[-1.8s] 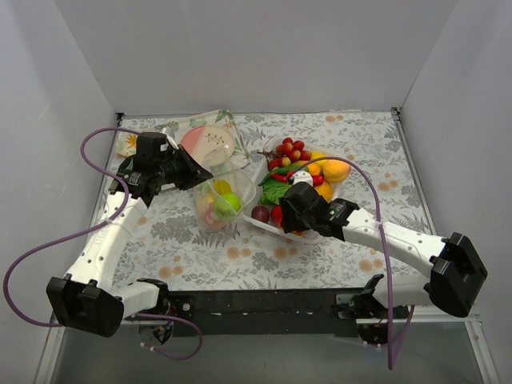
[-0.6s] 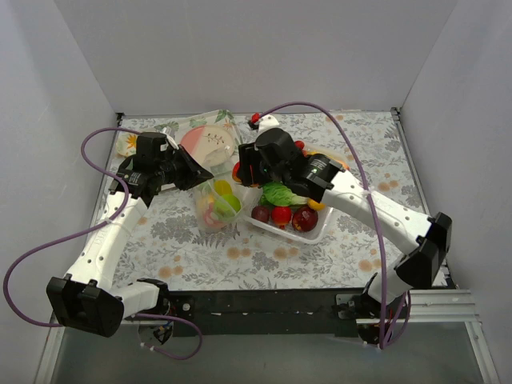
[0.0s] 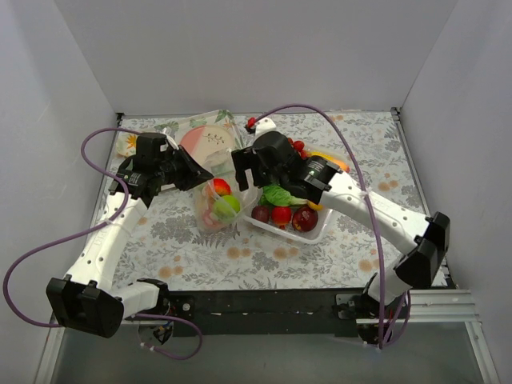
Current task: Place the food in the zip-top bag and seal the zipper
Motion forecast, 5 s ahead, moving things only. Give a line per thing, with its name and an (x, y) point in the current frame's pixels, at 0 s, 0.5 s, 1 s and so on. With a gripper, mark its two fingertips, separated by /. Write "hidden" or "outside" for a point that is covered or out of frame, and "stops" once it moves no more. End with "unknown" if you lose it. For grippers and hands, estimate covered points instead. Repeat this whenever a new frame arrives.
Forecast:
orange peach: (336, 170) hidden (332, 171) (332, 172) (332, 175) (326, 174) (277, 168) (231, 183) stops
robot's right gripper: (238, 176)/(265, 166) (298, 179)/(322, 172) (315, 163)/(341, 156) (321, 167)/(348, 163) (321, 170)/(346, 169) (326, 168)/(352, 167) (274, 156)/(300, 150) (217, 182)/(240, 171) (218, 177)/(244, 166) (294, 173)/(315, 168) (305, 188)/(325, 180)

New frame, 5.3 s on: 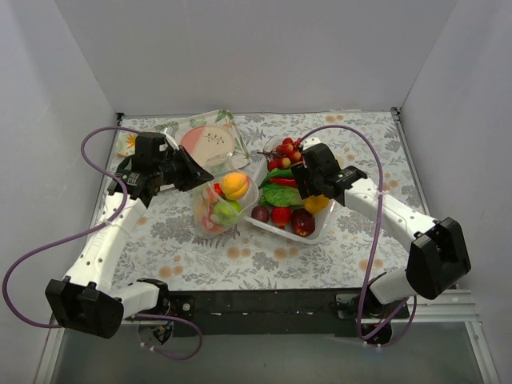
green chili pepper: (282, 174) (279, 163) hidden (218, 178) (218, 178) (218, 178) hidden (218, 178) stops
red chili pepper: (294, 183) (292, 174) (290, 173) (289, 172) (259, 173) (227, 176) (224, 185) (217, 197) (214, 202) stops
robot's right gripper: (304, 189)/(324, 181) (308, 186)/(318, 182) (308, 187)/(316, 184) (308, 187)/(317, 184) (274, 182)/(284, 177) (252, 186)/(261, 180) (231, 193)/(246, 181) (253, 188)/(269, 181) (263, 192)/(276, 190) (258, 189)/(264, 189) (235, 181)/(235, 181)

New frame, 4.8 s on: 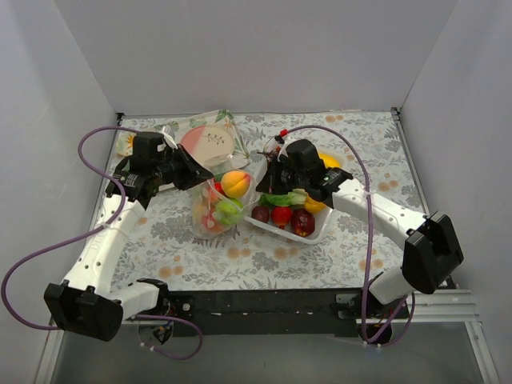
clear polka-dot zip-top bag: (222, 199) (220, 193) (216, 198) (211, 203) (208, 205) stops
red-orange round fruit: (216, 193) (219, 195) (210, 201) (206, 205) (204, 209) stops
orange peach: (235, 184) (219, 175) (210, 183) (204, 179) (197, 188) stops
robot's left gripper: (212, 175)/(213, 174) (208, 180)/(210, 178) (207, 188)/(208, 187) (207, 186)/(209, 185) (204, 183)/(209, 179) (190, 161)/(201, 148) (158, 154)/(161, 140) (162, 153)/(163, 141) (166, 151)/(175, 151) (173, 153)/(177, 151) (179, 138)/(189, 129)
robot's right gripper: (257, 188)/(257, 188) (228, 175)/(228, 175) (215, 184)/(215, 184) (216, 188)/(216, 188) (207, 195)/(207, 195) (210, 194)/(210, 194) (212, 197)/(212, 197) (211, 200)/(211, 200) (210, 207)/(210, 207) (212, 204)/(212, 204) (210, 201)/(210, 201)

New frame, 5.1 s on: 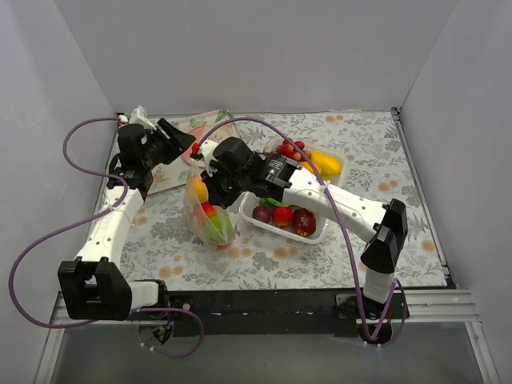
clear polka-dot zip-top bag: (208, 206) (210, 206) (209, 207) (207, 207) (208, 207) (208, 207) (210, 209) (221, 220) (252, 225) (263, 226) (265, 226)
red-orange round fruit: (206, 212) (206, 211) (205, 211) (203, 211) (203, 212) (204, 213) (206, 214) (217, 220) (249, 230) (264, 235) (267, 233)
orange peach: (199, 190) (202, 190) (200, 190) (199, 188) (200, 191) (200, 194) hidden (210, 204) (232, 209) (243, 216) (247, 216)
red chili pepper: hidden hidden hidden hidden hidden hidden hidden hidden (218, 238) (229, 241) (232, 242)
robot's left gripper: (182, 145)/(192, 136) (174, 161)/(188, 150) (188, 164)/(201, 155) (194, 164)/(198, 161) (193, 163)/(195, 162) (194, 163)/(196, 162) (194, 163)/(196, 162) (188, 157)/(205, 146) (199, 147)/(216, 142) (222, 171)/(229, 177) (227, 176)/(227, 184)
robot's right gripper: (210, 201)/(210, 201) (209, 203)/(209, 203) (209, 200)/(209, 200) (208, 198)/(208, 198) (193, 202)/(214, 186) (188, 203)/(212, 189) (193, 201)/(207, 193) (224, 207)/(224, 207) (261, 199)/(261, 199) (274, 204)/(274, 204) (277, 204)/(277, 204)

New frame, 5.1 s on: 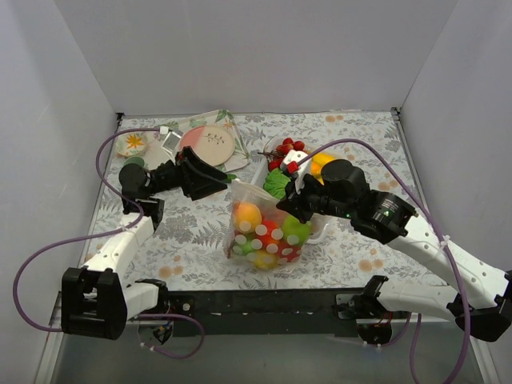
clear polka-dot zip-top bag: (266, 226) (268, 218) (268, 219) (267, 221) (259, 224) (253, 224) (254, 223) (254, 222) (254, 222) (252, 223) (248, 222)
red-orange round fruit: (267, 233) (266, 225) (266, 225) (264, 228) (254, 231) (250, 231) (251, 231) (250, 231) (250, 232) (248, 232) (245, 231)
orange peach: (247, 216) (245, 207) (244, 208) (244, 210) (240, 211) (237, 211) (237, 211) (237, 211) (237, 211) (237, 210) (236, 205)
red chili pepper: (233, 242) (230, 230) (230, 230) (230, 229) (220, 224) (212, 221) (213, 222) (213, 222) (213, 222) (211, 221) (209, 218)
robot's left gripper: (227, 175)/(227, 184) (229, 176)/(228, 185) (237, 175)/(236, 182) (239, 179)/(238, 181) (243, 185)/(243, 186) (244, 184)/(244, 185) (245, 182)/(245, 183) (245, 183)/(244, 184) (245, 183)/(244, 184) (246, 180)/(246, 181) (243, 176)/(244, 176)
robot's right gripper: (277, 203)/(277, 203) (276, 199)/(276, 199) (273, 198)/(273, 198) (275, 197)/(275, 197) (257, 198)/(265, 184) (239, 181)/(244, 172) (241, 177)/(245, 169) (240, 176)/(241, 173) (239, 177)/(240, 175) (242, 175)/(242, 174) (249, 183)/(249, 183)

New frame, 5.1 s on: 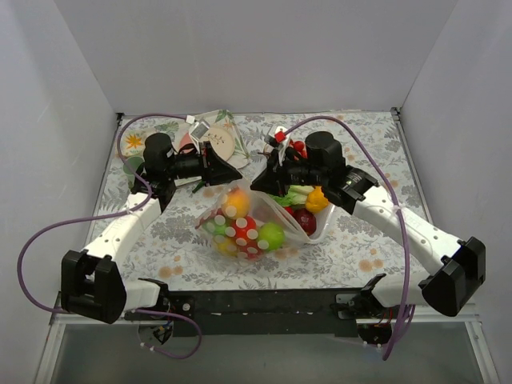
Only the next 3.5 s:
clear polka-dot zip-top bag: (247, 222) (240, 216) (234, 212) (231, 210) (226, 210) (214, 208) (203, 206) (203, 206)
red-orange round fruit: (244, 230) (235, 221) (230, 216) (227, 215) (221, 215) (211, 208) (202, 200) (202, 200)
orange peach: (235, 203) (228, 195) (222, 190) (218, 189) (211, 190) (204, 185) (198, 179) (198, 179)
red chili pepper: (209, 217) (205, 209) (201, 206) (199, 206) (195, 206) (185, 200) (175, 194) (175, 194)
robot's left gripper: (241, 173)/(242, 174) (232, 164)/(232, 164) (221, 158)/(222, 158) (216, 159)/(217, 159) (209, 162)/(211, 162) (187, 148)/(198, 146) (191, 152)/(212, 146) (209, 165)/(232, 161)
robot's right gripper: (251, 185)/(251, 185) (263, 200)/(263, 199) (275, 214)/(275, 213) (279, 217)/(280, 217) (276, 218)/(276, 217) (249, 220)/(249, 220) (239, 209)/(255, 198) (272, 187)/(297, 179)

